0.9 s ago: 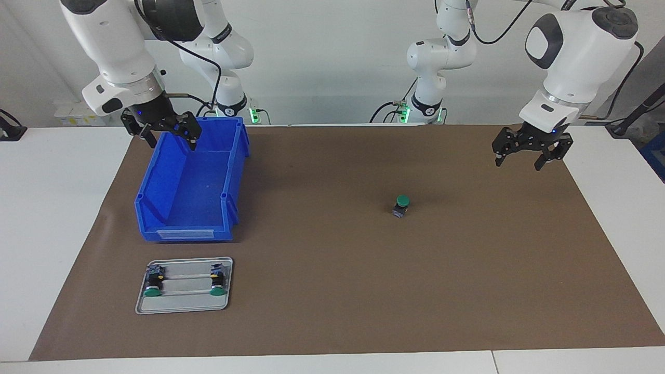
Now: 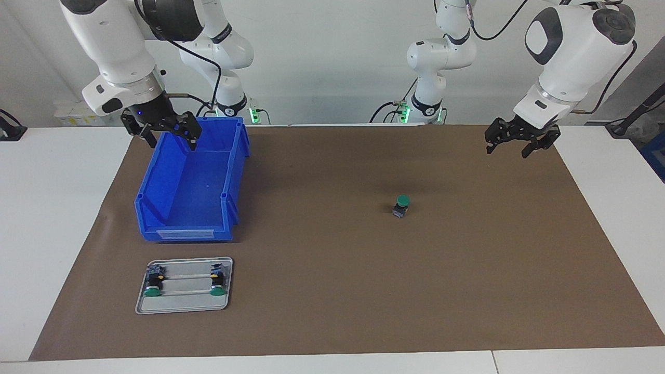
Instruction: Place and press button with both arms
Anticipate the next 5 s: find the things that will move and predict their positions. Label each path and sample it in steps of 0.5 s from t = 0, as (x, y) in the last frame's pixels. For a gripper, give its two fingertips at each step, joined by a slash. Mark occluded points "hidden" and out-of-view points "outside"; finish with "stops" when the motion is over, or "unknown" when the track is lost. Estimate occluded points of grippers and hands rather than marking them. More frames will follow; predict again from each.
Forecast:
robot's right gripper: (156, 145)/(193, 147) (156, 145)/(193, 147) (157, 144)/(193, 147) (167, 146)/(204, 148) (237, 151)/(272, 154) (305, 167)/(337, 173) (356, 182)/(389, 187) (382, 195)/(410, 198) (387, 198)/(414, 199) (391, 203)/(413, 202) (396, 204)/(409, 203)

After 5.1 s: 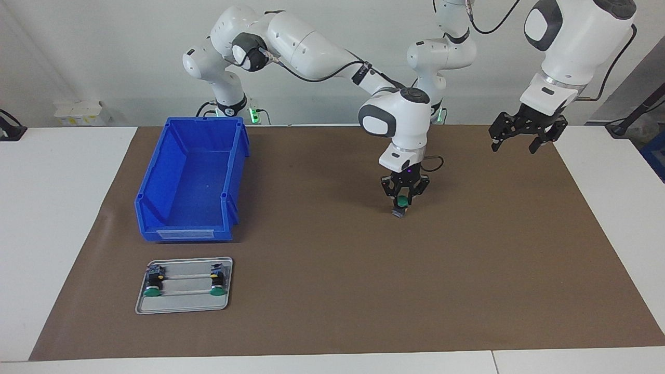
green push button: (401, 206) (398, 208) (327, 204) (254, 192) (211, 190) (193, 202) (196, 216) stops
robot's right gripper: (396, 204)/(408, 203) (393, 205)/(406, 204) (318, 200)/(332, 203) (243, 186)/(257, 190) (198, 183)/(212, 185) (183, 197)/(197, 199) (188, 215)/(202, 214) (188, 218)/(205, 216) (169, 206)/(201, 204) (151, 170)/(186, 172) (140, 143)/(177, 146)

